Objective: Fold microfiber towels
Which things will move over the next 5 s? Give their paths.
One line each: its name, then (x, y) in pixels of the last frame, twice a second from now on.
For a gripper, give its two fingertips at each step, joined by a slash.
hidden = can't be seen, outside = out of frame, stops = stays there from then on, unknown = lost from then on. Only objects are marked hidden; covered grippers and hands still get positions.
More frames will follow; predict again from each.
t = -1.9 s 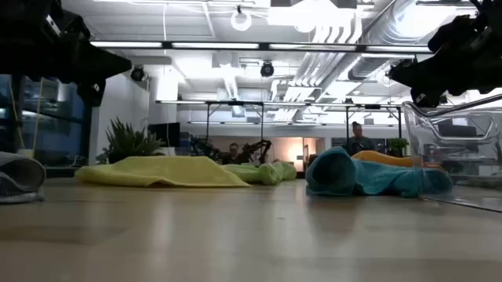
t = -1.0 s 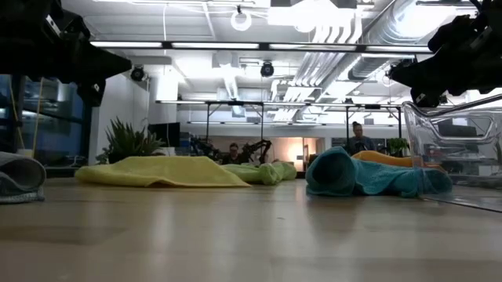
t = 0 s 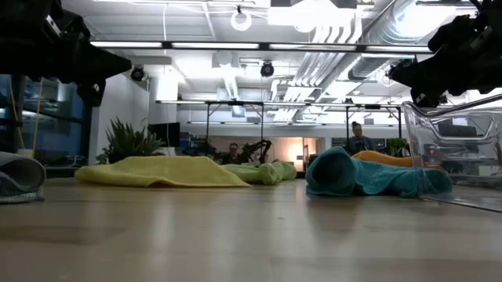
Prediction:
teal microfiber towel: (372, 175) (372, 175) (372, 175) (372, 175) (372, 175) (372, 175) (372, 175) (372, 175) (368, 176) (362, 176) (358, 176)
robot's left gripper: (131, 65)/(131, 65) (131, 65)/(131, 65) (131, 65)/(131, 65) (131, 65)/(131, 65) outside outside outside outside stops
robot's right gripper: (392, 79)/(392, 79) (392, 79)/(392, 79) (387, 80)/(387, 80) (393, 3)/(393, 3) (346, 9)/(346, 9) (332, 23)/(332, 23) (340, 68)/(347, 75) (349, 132)/(367, 142) (342, 147)/(366, 155) (322, 155)/(349, 165) (320, 150)/(347, 161)

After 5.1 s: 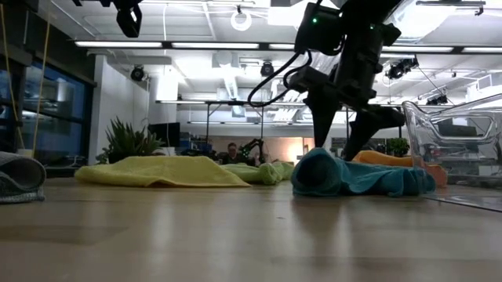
teal microfiber towel: (357, 176) (355, 177) (328, 158) (300, 138) (280, 127) (291, 138) (296, 138) (297, 139) stops
robot's left gripper: outside outside outside (198, 3)/outside (222, 48)/(220, 32) (250, 121)/(246, 116) (274, 137)/(264, 132) (264, 155)/(251, 152) (244, 137)/(238, 135) (267, 133)/(261, 133) (265, 152)/(256, 151)
robot's right gripper: (319, 150)/(346, 160) (326, 161)/(339, 165) (328, 123)/(329, 123) (294, 33)/(294, 33) (297, 47)/(297, 47) (315, 75)/(315, 75) (322, 74)/(322, 74) (323, 78)/(323, 78) (322, 85)/(322, 85) stops

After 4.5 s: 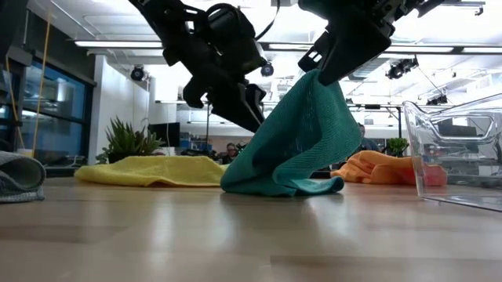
teal microfiber towel: (295, 143) (295, 142) (296, 142) (296, 142) (296, 142) (295, 143) (296, 144) (286, 140) (267, 130) (267, 121) (266, 117)
robot's left gripper: (267, 133)/(261, 133) (265, 152)/(256, 151) (262, 164)/(250, 162) (261, 146)/(255, 145) (258, 147)/(255, 147) (267, 159)/(254, 159) (262, 163)/(258, 163) (247, 118)/(247, 118) (204, 61)/(204, 61) (214, 36)/(214, 36) (218, 45)/(218, 45)
robot's right gripper: (322, 85)/(322, 85) (322, 85)/(322, 85) (325, 84)/(325, 84) (326, 84)/(326, 84) (326, 87)/(326, 87) (326, 87)/(326, 87) (326, 87)/(326, 87) (321, 103)/(321, 103) (313, 104)/(313, 104) (312, 73)/(312, 73) (333, 66)/(333, 66)

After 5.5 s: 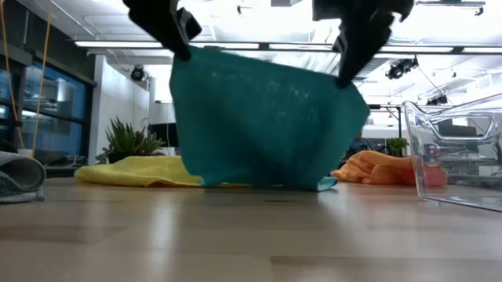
teal microfiber towel: (264, 121) (257, 129) (249, 136) (239, 150) (228, 167) (226, 180) (231, 190) (235, 197) stops
robot's left gripper: (185, 60)/(185, 60) (126, 81)/(126, 81) (115, 93)/(115, 93) (99, 97)/(99, 97) (104, 96)/(103, 95) (101, 89)/(78, 67) (171, 88)/(155, 70) (194, 151)/(183, 143) (195, 161)/(192, 158) (187, 173)/(180, 170) (187, 185)/(176, 184)
robot's right gripper: (344, 92)/(344, 92) (350, 91)/(350, 91) (365, 95)/(365, 95) (362, 84)/(348, 104) (376, 74)/(352, 100) (374, 76)/(350, 101) (366, 74)/(343, 99) (351, 80)/(338, 103) (340, 86)/(331, 105) (334, 85)/(327, 103) (334, 84)/(327, 103)

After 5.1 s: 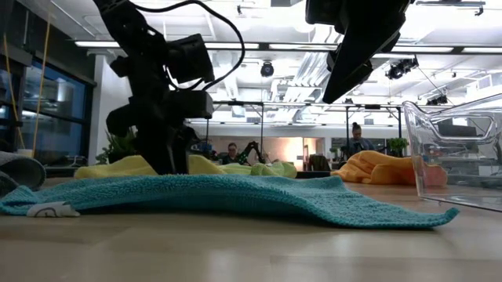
teal microfiber towel: (235, 197) (235, 197) (235, 197) (233, 194) (226, 186) (225, 185) (227, 187) (229, 189) stops
yellow microfiber towel: (162, 171) (162, 171) (160, 170) (158, 169) (157, 161) (156, 160) (156, 164) (155, 166) stops
robot's left gripper: (184, 186)/(172, 185) (178, 187)/(172, 188) (176, 181)/(174, 182) (176, 164)/(174, 164) (175, 140)/(175, 140) (179, 132)/(179, 132) (175, 158)/(171, 158) (182, 154)/(174, 154) (176, 152)/(170, 153) (178, 155)/(173, 157) (163, 159)/(158, 160)
robot's right gripper: (334, 85)/(326, 103) (332, 86)/(325, 103) (332, 86)/(325, 103) (328, 90)/(323, 104) (330, 107)/(326, 115) (322, 110)/(319, 117) (323, 109)/(319, 117) (323, 109)/(319, 117) (323, 109)/(319, 117) (322, 109)/(318, 116) (317, 106)/(314, 114)

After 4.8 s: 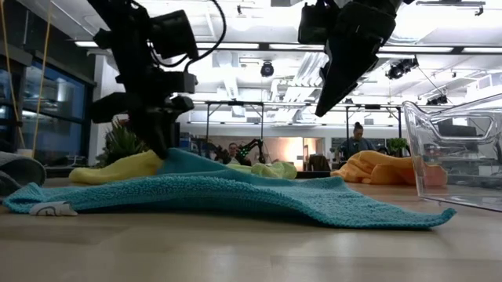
yellow microfiber towel: (154, 168) (152, 171) (148, 171) (146, 172) (146, 172) (146, 172) (146, 172) (146, 172) (144, 171) stops
robot's left gripper: (169, 156)/(164, 158) (164, 165)/(160, 167) (158, 166)/(155, 169) (192, 126)/(191, 127) (191, 138)/(189, 135) (212, 153)/(213, 147) (214, 164)/(219, 159) (219, 180)/(219, 180) (203, 182)/(203, 182) (211, 144)/(211, 144) (159, 154)/(159, 154)
robot's right gripper: (321, 108)/(318, 116) (313, 103)/(311, 112) (310, 104)/(310, 112) (310, 104)/(310, 112) (319, 114)/(316, 118) (320, 124)/(316, 125) (305, 118)/(303, 120) (297, 113)/(296, 116) stops

